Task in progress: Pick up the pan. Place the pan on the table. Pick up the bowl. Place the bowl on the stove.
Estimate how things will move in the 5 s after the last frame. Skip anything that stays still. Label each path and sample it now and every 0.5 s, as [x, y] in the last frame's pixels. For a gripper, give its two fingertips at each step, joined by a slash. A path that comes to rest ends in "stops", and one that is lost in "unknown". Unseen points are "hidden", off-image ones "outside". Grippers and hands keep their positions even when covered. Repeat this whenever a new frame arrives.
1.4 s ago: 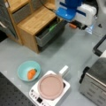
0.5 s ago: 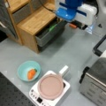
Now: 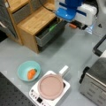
gripper: [67, 21]/[80, 28] [64, 23]/[78, 30] [57, 28]/[71, 35] [51, 35]/[65, 43] [54, 50]/[67, 60] [52, 56]/[65, 66] [52, 60]/[64, 70] [52, 59]/[64, 69] [56, 57]/[67, 66] [58, 57]/[70, 67] [58, 57]/[70, 67]

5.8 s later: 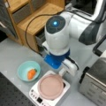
gripper: [57, 61]/[68, 70] [54, 65]/[65, 75] [54, 66]/[65, 75] [55, 66]/[66, 75] [57, 66]/[68, 76] [57, 66]/[68, 76] [57, 66]/[68, 76] [58, 67]/[69, 76] [60, 68]/[67, 74] [62, 70]/[64, 72] [61, 70]/[64, 72]

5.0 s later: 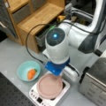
pink pan with white handle: [51, 85] [49, 83] [48, 79] [48, 75] [49, 71] [54, 65] [60, 59] [63, 56] [65, 54] [65, 53] [65, 55]
gripper: [61, 70]/[64, 72] [60, 68]/[63, 70] [59, 63]/[61, 65] [58, 59]/[61, 61] [59, 54]/[62, 56] [64, 48]/[67, 50] [69, 44]/[72, 46] [72, 41]/[75, 43] [74, 40]/[77, 41] [73, 40]/[75, 42] [73, 42]/[75, 44]

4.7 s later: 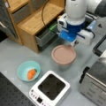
pink pan with white handle: [65, 54] [65, 56] [65, 59] [65, 60] [65, 62] [65, 63] stops
gripper: [73, 41]/[75, 42] [73, 43]/[75, 44] [73, 46]/[75, 47] [72, 47]/[75, 49] [72, 48]/[75, 49] [71, 47]/[77, 50] [68, 46]/[79, 52] [68, 43]/[79, 49] [68, 41]/[80, 47] [66, 39]/[78, 46] [63, 35]/[76, 42]

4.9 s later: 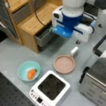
gripper: [64, 36]/[77, 43] [60, 30]/[74, 38] [54, 29]/[68, 37] [45, 32]/[58, 40] [33, 36]/[47, 44] [20, 40]/[33, 48] [14, 42]/[27, 50] [10, 43]/[23, 51] [10, 45]/[22, 53] [10, 47]/[22, 55] [9, 48]/[22, 54]

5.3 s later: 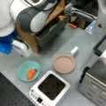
gripper: [11, 49]/[23, 56] [13, 50]/[25, 57] [15, 51]/[26, 57] [15, 53]/[26, 60] [14, 57]/[25, 64] [14, 59]/[25, 65] [15, 61]/[25, 67] [15, 62]/[26, 69] [16, 63]/[26, 70] [17, 64]/[24, 69] [20, 66]/[21, 67]

